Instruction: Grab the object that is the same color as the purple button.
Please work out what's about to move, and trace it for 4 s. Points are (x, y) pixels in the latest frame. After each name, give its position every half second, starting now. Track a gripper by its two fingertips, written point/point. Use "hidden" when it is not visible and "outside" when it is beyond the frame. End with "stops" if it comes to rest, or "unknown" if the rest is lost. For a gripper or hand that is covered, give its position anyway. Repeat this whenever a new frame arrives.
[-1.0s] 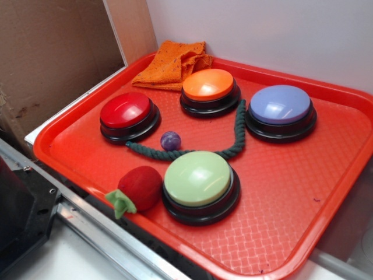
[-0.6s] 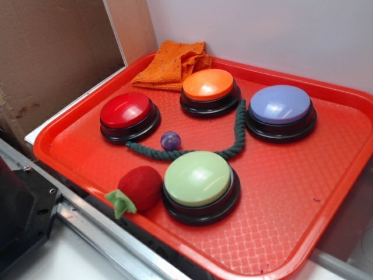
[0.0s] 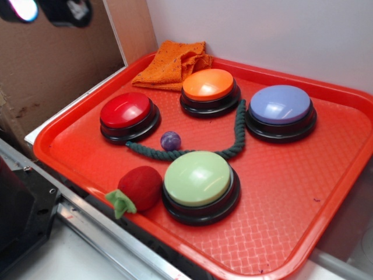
purple marbled ball: (171, 141) (171, 141) (171, 141) (171, 141) (169, 141) (170, 139) (171, 138) (160, 105) (134, 51)
robot's right gripper: (38, 16)/(81, 19) (92, 76)/(142, 63) (136, 112)/(182, 96) (152, 130)/(197, 117) (167, 140)/(211, 129) (172, 145)/(209, 136) (178, 142)/(201, 136) (171, 124)/(194, 118) (147, 48)/(170, 47)

